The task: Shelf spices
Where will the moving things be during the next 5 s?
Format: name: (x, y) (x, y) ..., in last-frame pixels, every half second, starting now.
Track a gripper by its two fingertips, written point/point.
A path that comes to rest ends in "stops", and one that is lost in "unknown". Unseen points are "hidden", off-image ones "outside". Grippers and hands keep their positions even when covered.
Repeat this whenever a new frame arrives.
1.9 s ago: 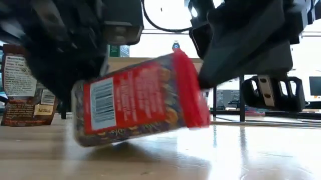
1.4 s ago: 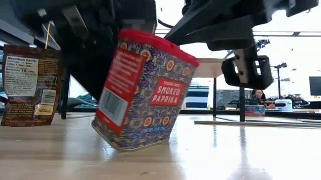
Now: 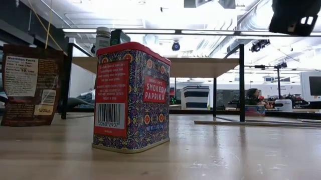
smoked paprika tin: (132, 98) (132, 98) (132, 98) (132, 98) (140, 63) (149, 29) (151, 14) (144, 28) (136, 42) (135, 44) (135, 44)
robot's left gripper: outside (116, 55)/(149, 21) (129, 52)/(169, 25) (126, 64)/(171, 40) (120, 88)/(167, 70) (144, 66)/(171, 53) (137, 18)/(150, 11) (132, 33)/(145, 29) (138, 25)/(155, 17) outside outside
robot's right gripper: (271, 31)/(271, 31) (276, 41)/(276, 41) (266, 44)/(266, 44) (266, 45)/(266, 45) (265, 45)/(265, 45) (263, 46)/(263, 46) (260, 45)/(260, 45) (260, 45)/(260, 45) (260, 45)/(260, 45) outside outside

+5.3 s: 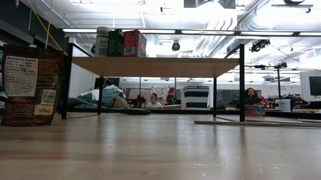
yellow spice jar with black lid: hidden hidden hidden (318, 42) (226, 34) (176, 38) (169, 40) (167, 41) (167, 41) (162, 41) (154, 42)
robot's right gripper: outside outside outside outside outside (179, 29)/(182, 34) (169, 21)/(174, 31) (185, 13)/(187, 19) (182, 43)/(182, 43) (167, 44)/(167, 44) (181, 36)/(181, 36)

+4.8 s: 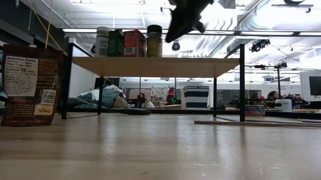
brown spice pouch: (32, 85) (32, 85) (32, 85) (32, 85) (33, 76) (122, 27) (175, 17) (178, 25) (175, 31) (175, 37) (175, 37)
robot's left gripper: outside outside (53, 33)/(36, 16) (29, 59)/(13, 44) (32, 83)/(29, 82) outside (179, 7)/(179, 7) (175, 21)/(175, 21) (170, 24)/(175, 21) outside outside
robot's right gripper: (165, 42)/(165, 42) (208, 20)/(208, 20) (233, 9)/(233, 9) (235, 5)/(235, 5) (236, 5)/(236, 5) (248, 12)/(248, 12) (249, 13)/(249, 13) (249, 13)/(249, 13) (249, 13)/(249, 13) (248, 7)/(248, 7) outside

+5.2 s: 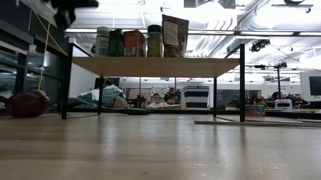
robot's left gripper: outside (53, 32)/(53, 32) (49, 47)/(49, 47) (71, 60)/(71, 60) (80, 63)/(80, 63) (80, 67)/(80, 67) (81, 68)/(81, 68) (81, 68)/(80, 68) (81, 66)/(81, 66) (80, 42)/(80, 42) (80, 43)/(80, 43)
robot's right gripper: outside outside (260, 2)/(260, 2) (262, 19)/(262, 19) (246, 65)/(246, 65) (239, 85)/(239, 85) (247, 103)/(247, 103) (246, 97)/(246, 97) (246, 43)/(246, 43) (250, 45)/(250, 45) (250, 47)/(250, 47)

